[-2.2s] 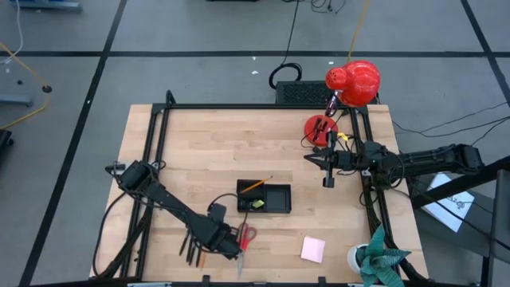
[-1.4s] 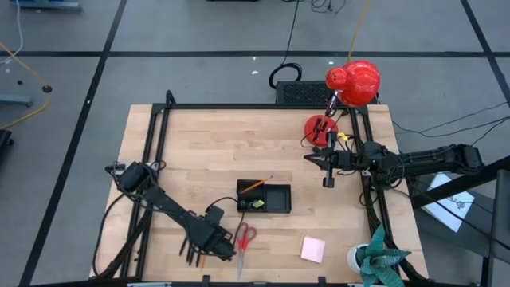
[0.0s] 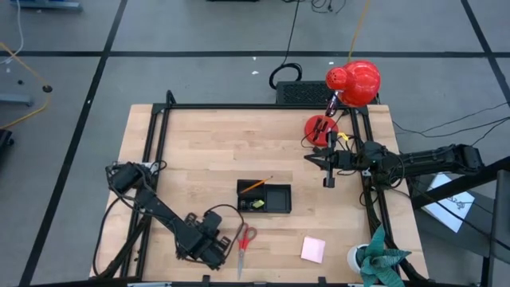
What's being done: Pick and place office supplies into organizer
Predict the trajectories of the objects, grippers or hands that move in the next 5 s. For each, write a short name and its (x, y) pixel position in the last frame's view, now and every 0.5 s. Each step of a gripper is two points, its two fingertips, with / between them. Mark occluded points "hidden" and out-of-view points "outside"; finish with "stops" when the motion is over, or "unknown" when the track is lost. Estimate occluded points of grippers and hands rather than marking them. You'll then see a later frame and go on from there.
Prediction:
orange pencil: hidden hidden hidden hidden hidden (262, 179) (255, 186) (252, 191) (255, 192) stops
robot's left gripper: (215, 226)/(216, 227) (220, 224)/(220, 224) (222, 219)/(222, 219) (233, 200)/(233, 201) (266, 180)/(266, 180) (273, 171)/(273, 171) (264, 172)/(264, 173) (262, 181)/(262, 181) (263, 184)/(263, 184) (261, 177)/(263, 185) (242, 183)/(245, 193)

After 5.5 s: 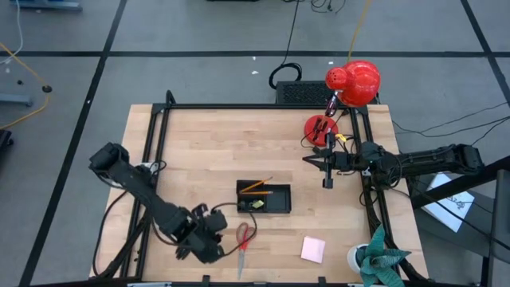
black pen: (186, 235) hidden hidden hidden hidden hidden hidden (215, 197) (232, 185) (254, 181) (254, 184)
robot's left gripper: (221, 229)/(223, 235) (202, 240)/(205, 244) (185, 230)/(191, 236) (182, 229)/(187, 233) (184, 229)/(189, 233) (188, 229)/(189, 230) (202, 210)/(202, 211) (221, 191)/(222, 192) (237, 178)/(238, 179) (262, 179)/(262, 180) (259, 181)/(259, 181)

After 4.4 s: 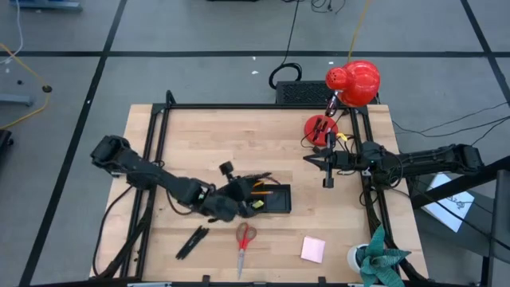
black pen: (253, 180) (255, 184) (248, 186) (250, 187) (253, 187) stops
robot's left gripper: (256, 176)/(257, 178) (262, 180)/(262, 181) (254, 183)/(254, 184) (258, 185)/(258, 186) (260, 183)/(260, 185) (260, 187)/(260, 190) (255, 185)/(255, 190) (220, 228)/(222, 233) (210, 244)/(212, 249) (200, 241)/(203, 245) (198, 236)/(200, 240)

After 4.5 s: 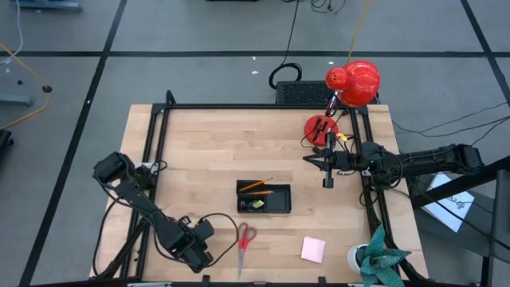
black pen: hidden hidden hidden hidden (223, 224) (238, 206) (253, 188) stops
robot's left gripper: (200, 241)/(203, 245) (198, 236)/(200, 240) (199, 235)/(202, 239) (211, 241)/(211, 242) (225, 232)/(225, 232) (244, 203)/(244, 203) (259, 185)/(259, 186) (258, 187)/(258, 188) (260, 185)/(260, 185) (260, 181)/(260, 186) (250, 179)/(251, 186)

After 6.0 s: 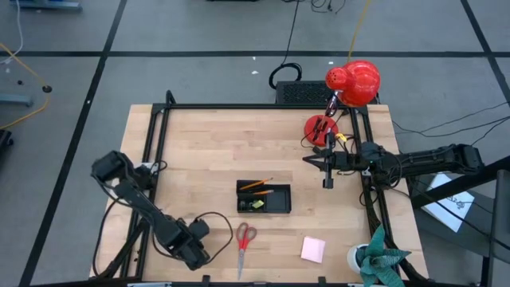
black pen: hidden hidden (187, 242) (187, 242) (186, 242) (185, 242) (190, 246) hidden (237, 210) (249, 187) (250, 185)
robot's left gripper: (195, 242)/(199, 247) (194, 239)/(198, 244) (199, 234)/(203, 239) (191, 228)/(195, 232) (194, 227)/(198, 232) (193, 233)/(197, 237) (200, 236)/(201, 237) (230, 225)/(230, 226) (249, 197)/(250, 198) (259, 182)/(259, 183) (261, 184)/(261, 185)

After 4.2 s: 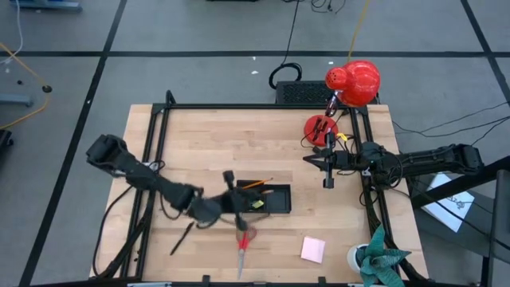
black pen: (252, 195) (248, 182) (252, 187) stops
black pen: (182, 238) (182, 238) (182, 238) (182, 238) (182, 238) hidden hidden hidden (182, 238) (188, 229) (198, 216)
robot's left gripper: (261, 192)/(261, 192) (258, 179)/(258, 180) (262, 186)/(262, 187) (261, 182)/(262, 188) (253, 177)/(254, 185) (197, 211)/(200, 217) (190, 228)/(194, 233) (186, 227)/(191, 231) (188, 226)/(193, 230) (189, 226)/(191, 228) (208, 215)/(209, 216)

